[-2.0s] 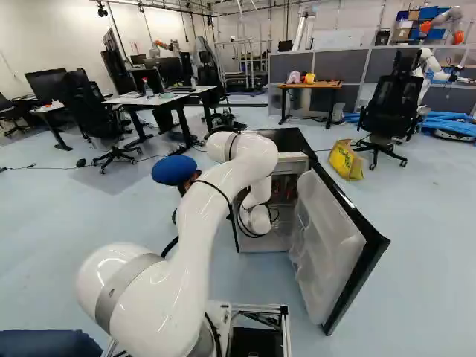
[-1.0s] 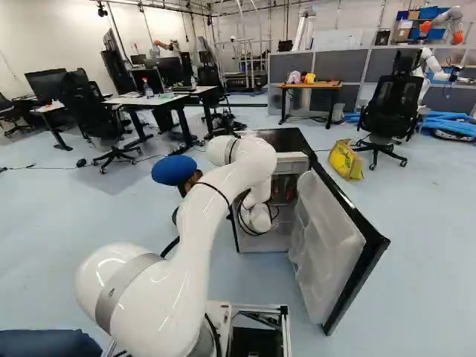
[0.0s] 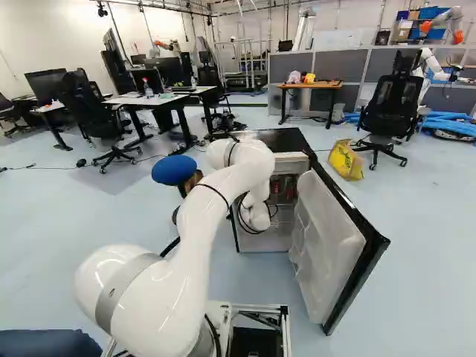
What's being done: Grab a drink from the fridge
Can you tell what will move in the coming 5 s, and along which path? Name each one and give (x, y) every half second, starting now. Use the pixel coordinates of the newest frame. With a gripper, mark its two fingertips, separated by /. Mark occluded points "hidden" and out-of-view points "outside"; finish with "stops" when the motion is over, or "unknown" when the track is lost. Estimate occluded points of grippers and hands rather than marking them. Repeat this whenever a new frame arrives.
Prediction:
robot gripper: (248, 187)/(269, 187) (253, 187)/(263, 187) (253, 187)/(263, 187) (254, 187)/(263, 187) (253, 187)/(263, 187) (252, 189)/(263, 189) (252, 190)/(262, 190) (251, 192)/(262, 192) stops

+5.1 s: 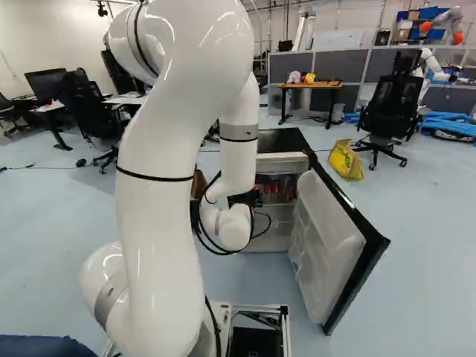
red soda can: (253, 194) (252, 190) (251, 187) (250, 182) (250, 176) (250, 167) (250, 156) (250, 147) (251, 141) (251, 139) (254, 138)
robot gripper: (246, 193)/(260, 193) (245, 190)/(259, 190) (245, 186)/(258, 186) (243, 181)/(257, 181) (242, 175)/(257, 175) (242, 165)/(257, 165) (242, 155)/(257, 155) (243, 145)/(258, 145) (244, 140)/(258, 140) (244, 138)/(258, 138) (247, 137)/(260, 137)

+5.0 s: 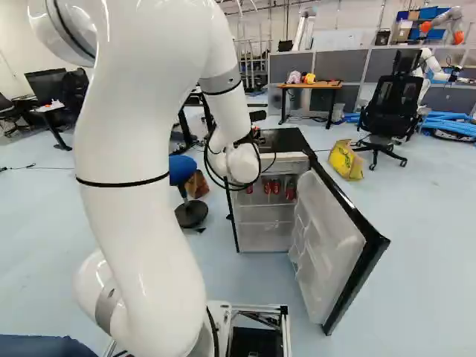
robot gripper: (247, 137)/(260, 137) (249, 138)/(263, 138) (250, 138)/(264, 138) (245, 136)/(269, 136) (242, 136)/(273, 135) (243, 137)/(277, 136) (249, 137)/(285, 136) (262, 141)/(299, 144) (287, 150)/(320, 160) (306, 164)/(335, 181) (315, 169)/(343, 189)

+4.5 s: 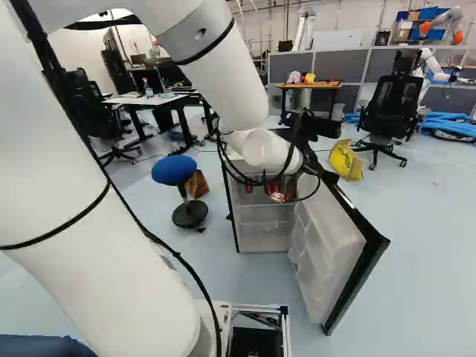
black mini fridge door: (333, 244) (333, 244) (333, 244) (334, 244) (340, 243) (344, 242) stops
robot gripper: (306, 164)/(335, 181) (315, 169)/(343, 189) (324, 174)/(351, 196) (329, 178)/(355, 201) (335, 178)/(361, 202) (341, 178)/(368, 203) (341, 173)/(367, 196) (344, 171)/(374, 194) (348, 170)/(382, 193) (350, 171)/(385, 194) (350, 171)/(386, 194)

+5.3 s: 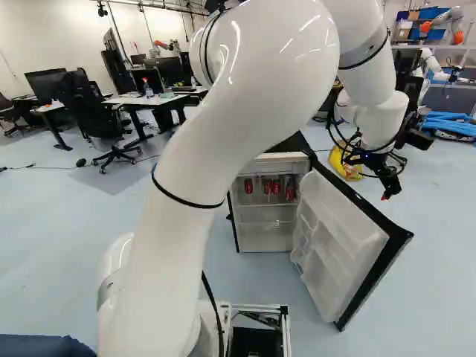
black mini fridge door: (344, 242) (344, 242) (336, 244) (323, 245) (307, 244) (293, 241) (282, 237) (276, 233) (272, 229) (270, 224) (269, 220)
robot gripper: (348, 175)/(383, 199) (345, 179)/(379, 205) (341, 183)/(374, 211) (335, 187)/(368, 215) (326, 189)/(358, 218) (315, 192)/(346, 221) (302, 195)/(333, 222) (288, 196)/(318, 222) (275, 197)/(304, 221) (261, 197)/(291, 219) (250, 194)/(280, 213)

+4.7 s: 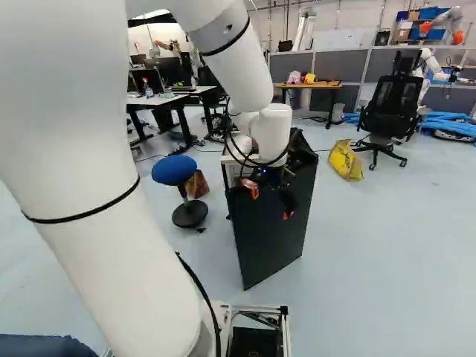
black mini fridge door: (269, 222) (269, 218) (269, 214) (269, 211) (269, 208) stops
robot gripper: (255, 197)/(286, 218) (246, 192)/(276, 209) (237, 187)/(267, 200) (230, 181)/(260, 192) (229, 176)/(259, 185) (231, 173)/(262, 181) (233, 171)/(264, 177) (235, 171)/(266, 173) stops

